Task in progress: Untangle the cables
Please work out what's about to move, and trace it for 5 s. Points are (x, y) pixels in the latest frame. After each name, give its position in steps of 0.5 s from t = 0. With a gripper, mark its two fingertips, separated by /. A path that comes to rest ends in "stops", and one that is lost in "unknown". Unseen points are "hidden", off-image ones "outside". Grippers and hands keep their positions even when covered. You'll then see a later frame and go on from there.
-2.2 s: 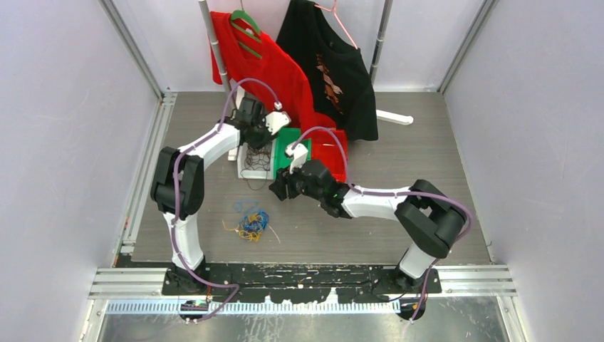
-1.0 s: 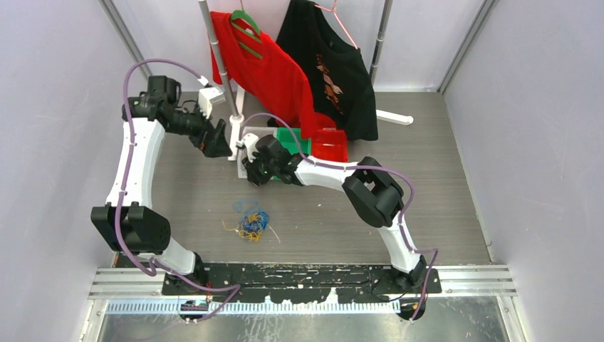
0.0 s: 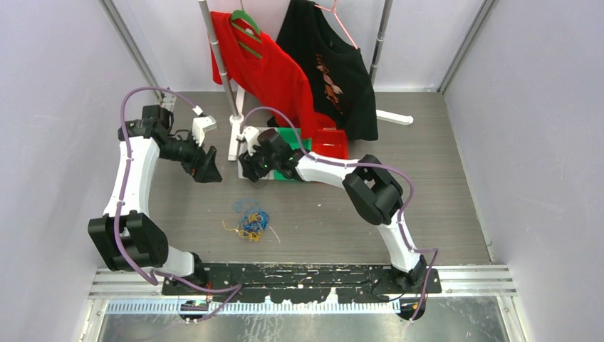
robot's left gripper: (211, 164)/(222, 179) (211, 165)/(221, 178) (209, 165)/(219, 177) (209, 164)/(220, 177) (209, 164)/(219, 176) (206, 162)/(216, 174) (210, 165)/(219, 178) (213, 172)/(221, 184) (217, 178)/(224, 189) (235, 200)/(240, 211) (238, 198)/(243, 207)
robot's right gripper: (244, 175)/(252, 165) (243, 174)/(248, 168) (246, 176)/(250, 171) (246, 183)/(255, 172) (247, 184)/(253, 174) (249, 176)/(250, 175) (245, 145)/(246, 144) (250, 159)/(256, 152) (240, 138)/(254, 125) (271, 169)/(290, 157) (291, 204)/(305, 199)

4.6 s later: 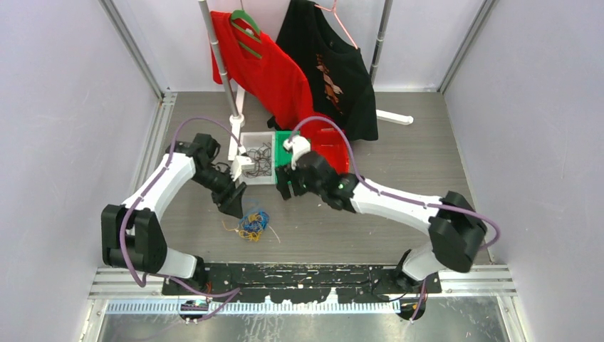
yellow cable: (250, 228) (250, 228) (250, 228) (249, 227) (247, 226) (246, 224) (252, 206) (230, 168) (218, 183) (249, 234) (253, 234)
blue cable: (253, 217) (253, 217) (253, 217) (253, 217) (251, 215) (249, 210) (255, 191) (233, 156) (221, 167) (247, 210) (249, 211)
short blue cable: (256, 221) (256, 221) (256, 221) (256, 222) (256, 223) (253, 220) (261, 210) (240, 174) (225, 187) (250, 228) (253, 225)
robot's left gripper: (238, 205)/(242, 216) (240, 199)/(244, 207) (246, 201)/(247, 203) (240, 187)/(240, 188) (237, 181)/(237, 182) (239, 161)/(239, 162) (240, 133)/(240, 134) (214, 70)/(215, 71) (197, 71)/(198, 72) (224, 102)/(225, 103) (226, 122)/(227, 123)
robot's right gripper: (278, 186)/(297, 175) (291, 203)/(305, 198) (289, 200)/(301, 196) (281, 194)/(298, 188) (247, 201)/(263, 183) (235, 198)/(249, 183) (236, 203)/(250, 191) (253, 218)/(268, 207) (260, 215)/(276, 203) (248, 212)/(255, 204) (256, 216)/(263, 210)

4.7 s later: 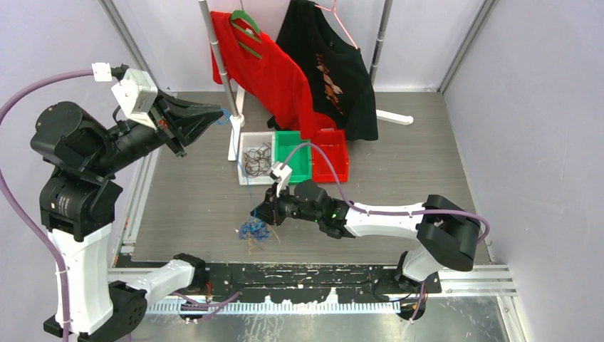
yellow cable: (252, 238) (253, 230) (254, 222) (255, 215) (268, 217) (277, 217) (269, 220) stops
blue cable: (250, 214) (249, 208) (247, 203) (246, 199) (253, 210) (258, 220) (255, 222) stops
short blue cable: (254, 231) (252, 221) (251, 212) (250, 205) (259, 214) (269, 213) (264, 213) stops
robot's left gripper: (223, 107)/(224, 108) (230, 139)/(231, 140) (219, 148)/(220, 149) (214, 158)/(215, 159) (211, 184)/(212, 185) (227, 191)/(235, 215) (256, 189)/(259, 208) (263, 200)/(263, 204) (261, 199)/(261, 201) (262, 196)/(264, 207) (260, 199)/(261, 200)
robot's right gripper: (251, 213)/(253, 211) (261, 215)/(275, 205) (265, 218)/(278, 210) (261, 224)/(267, 220) (272, 216)/(272, 216) (283, 212)/(283, 212) (269, 212)/(269, 212) (263, 204)/(263, 204) (267, 205)/(267, 204) stops

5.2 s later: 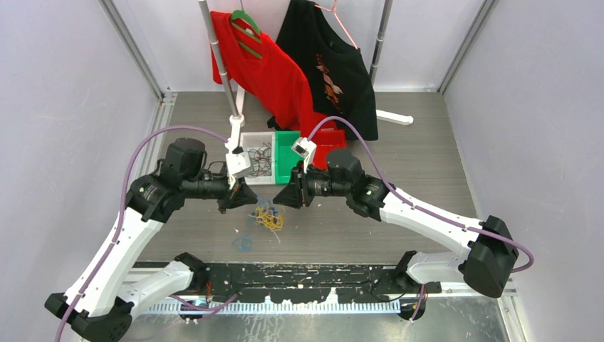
yellow cable: (269, 218) (266, 208) (264, 209) (284, 212) (294, 213) (301, 214) (306, 214) stops
blue cable: (254, 225) (254, 225) (252, 227) (262, 226) (268, 221) (273, 222) stops
short blue cable: (265, 209) (264, 205) (260, 202) (269, 189) (243, 147) (194, 104) (238, 153) (271, 169) (291, 165) (309, 155) (327, 146)
robot's left gripper: (258, 198)/(258, 199) (257, 190)/(258, 191) (260, 182)/(260, 183) (253, 161)/(254, 162) (226, 124)/(227, 126) (189, 97)/(191, 98) (238, 152)/(239, 153) (267, 154)/(267, 155) (292, 132)/(292, 133) (314, 114)/(314, 114) (331, 121)/(331, 122)
robot's right gripper: (273, 201)/(276, 197) (271, 209)/(280, 199) (260, 205)/(272, 195) (281, 212)/(287, 208) (295, 215)/(301, 210) (309, 219)/(316, 215) (274, 190)/(290, 176) (275, 172)/(291, 161) (320, 154)/(338, 150) (338, 152)/(355, 152) (345, 151)/(362, 151)

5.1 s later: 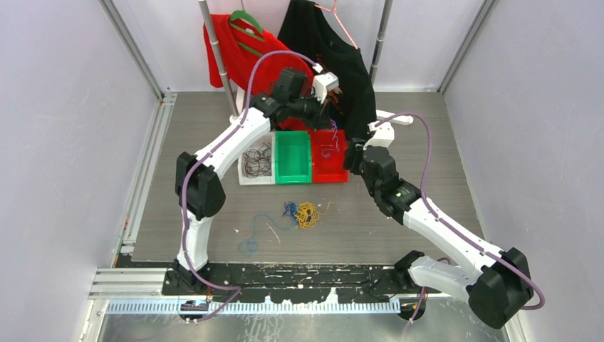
yellow cable: (308, 214) (308, 214) (308, 214) (308, 214) (308, 214) (308, 214) (305, 206) (302, 198) (296, 192) (278, 199) (278, 193)
blue cable: (274, 222) (274, 222) (274, 222) (274, 222) (274, 222) (274, 222) (279, 215) (285, 207) (290, 201) stops
short blue cable: (331, 144) (330, 149) (329, 154) (328, 159) (328, 157) (327, 156) hidden hidden hidden hidden (327, 156)
red shirt on green hanger: (262, 69) (262, 69) (262, 69) (262, 69) (265, 75) (267, 81) (267, 79) (267, 76) stops
robot's left gripper: (332, 126)/(333, 127) (341, 155)/(341, 155) (335, 149)/(335, 150) (322, 136)/(332, 149) (301, 146)/(308, 157) (273, 190)/(278, 202) (268, 191)/(272, 203) (275, 182)/(280, 195) (281, 177)/(286, 189) (283, 189)/(283, 191) (285, 178)/(285, 179)
robot's right gripper: (347, 151)/(363, 152) (350, 155)/(366, 156) (350, 156)/(365, 158) (350, 158)/(366, 160) (337, 163)/(355, 165) (319, 208)/(333, 210) (321, 198)/(325, 199) (312, 178)/(312, 178) (287, 157)/(287, 157) (282, 158)/(282, 158) (291, 177)/(300, 172)

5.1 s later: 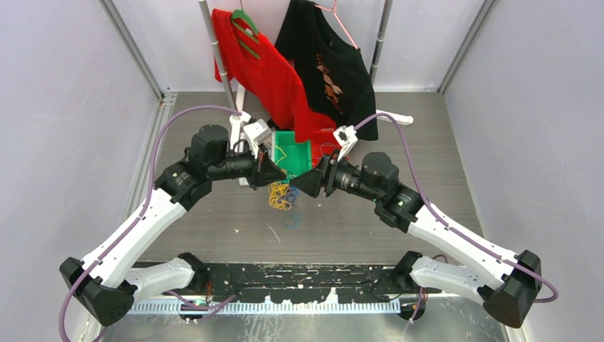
yellow cable: (279, 190) (274, 186) (288, 184) (293, 183) (290, 186) (290, 183) (297, 175) (319, 173) (339, 168) (360, 163) (338, 165)
blue cable: (292, 205) (290, 206) (299, 207) (302, 206) (300, 208) (293, 208) (287, 207) (301, 205) (309, 204) stops
robot's left gripper: (285, 174)/(286, 175) (285, 170)/(286, 171) (280, 164)/(286, 173) (277, 182)/(281, 190) (279, 181)/(284, 191) (276, 181)/(276, 182) (261, 168)/(261, 169) (248, 192)/(249, 194) (242, 207)/(242, 208) (240, 207)/(241, 224) (266, 178)/(272, 199)
robot's right gripper: (290, 181)/(300, 176) (280, 180)/(282, 179) (296, 179)/(296, 179) (297, 180)/(297, 180) (288, 185)/(288, 185) (299, 178)/(299, 178) (332, 178)/(333, 178) (358, 167)/(358, 167) (371, 167)/(371, 167) (366, 164)/(366, 164) (331, 175)/(331, 175)

